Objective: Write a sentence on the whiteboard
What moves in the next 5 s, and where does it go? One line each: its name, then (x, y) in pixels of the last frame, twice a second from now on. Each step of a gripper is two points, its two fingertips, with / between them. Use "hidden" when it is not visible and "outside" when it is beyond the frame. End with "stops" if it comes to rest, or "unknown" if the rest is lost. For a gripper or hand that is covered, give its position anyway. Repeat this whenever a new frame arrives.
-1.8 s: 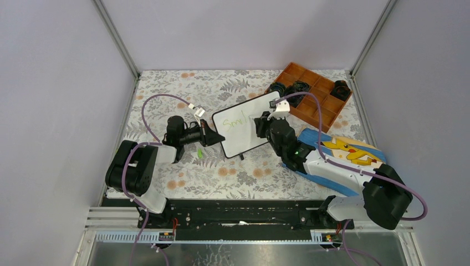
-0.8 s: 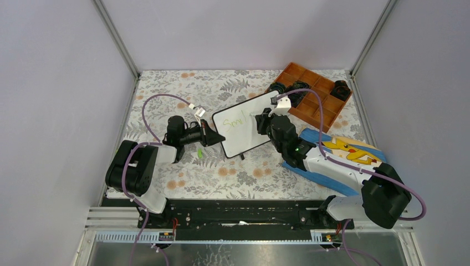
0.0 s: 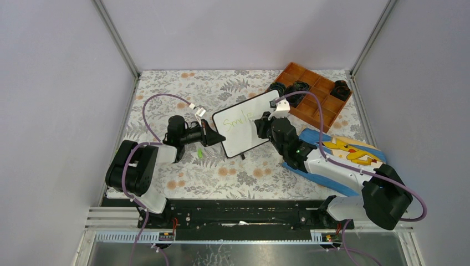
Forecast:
green marker: (256, 120) (261, 123) (264, 123) (266, 123) (267, 123) (268, 120) (266, 120) (261, 126) (248, 143) (241, 140) (240, 140)
robot's right gripper: (257, 121)/(259, 120) (262, 122)/(264, 122) (269, 120)/(271, 120) (268, 122)/(270, 122) (268, 121)/(270, 121) (268, 119)/(270, 119) (267, 119)/(269, 120) (265, 121)/(267, 121) (245, 143)/(247, 142) (240, 139)/(242, 138) (239, 138)/(241, 137)

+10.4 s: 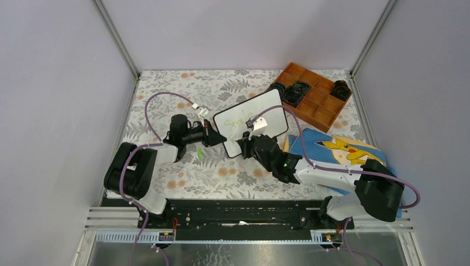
green marker: (239, 142) (242, 140) (245, 139) (249, 137) (248, 136) (246, 139) (248, 138) (249, 136) stops
robot's right gripper: (239, 140)/(241, 140) (242, 139)/(244, 138) (247, 136)/(248, 136) (249, 135)/(251, 135) (247, 135)/(249, 134) (246, 138)/(248, 138) (249, 139)/(250, 138) (249, 135)/(251, 134) (249, 135)/(251, 134) (251, 136)/(253, 136) (252, 132)/(254, 132)

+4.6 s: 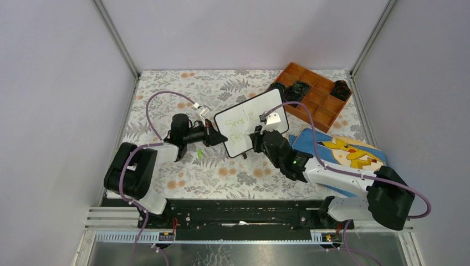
green marker: (252, 136) (251, 134) (252, 134) (254, 135) (258, 131) (259, 127) (258, 128) (257, 132) (256, 134) (255, 137) (254, 145)
robot's right gripper: (251, 134)/(253, 134) (252, 132)/(254, 131) (252, 132)/(253, 132) (254, 135)/(255, 135) (257, 130)/(259, 130) (259, 124)/(261, 124) (258, 125)/(260, 125) (257, 131)/(259, 131) (256, 131)/(258, 130) (255, 132)/(257, 132) (252, 146)/(254, 145)

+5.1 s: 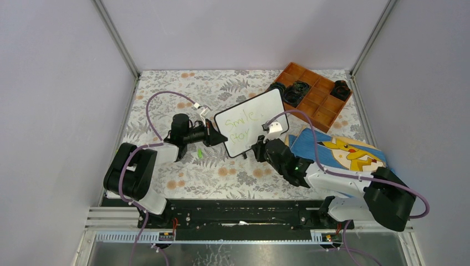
green marker: (254, 147) (268, 129) (264, 132) (261, 130) (260, 128) (261, 129) (262, 129) (263, 128) (261, 129) (261, 130) (265, 131)
robot's right gripper: (253, 146)/(255, 145) (268, 128)/(270, 128) (264, 131)/(266, 131) (260, 128)/(261, 127) (259, 127)/(261, 126) (262, 133)/(264, 133) (265, 133)/(267, 133) (263, 127)/(265, 127) (261, 127)/(263, 127) (260, 129)/(262, 129) (266, 130)/(268, 129)

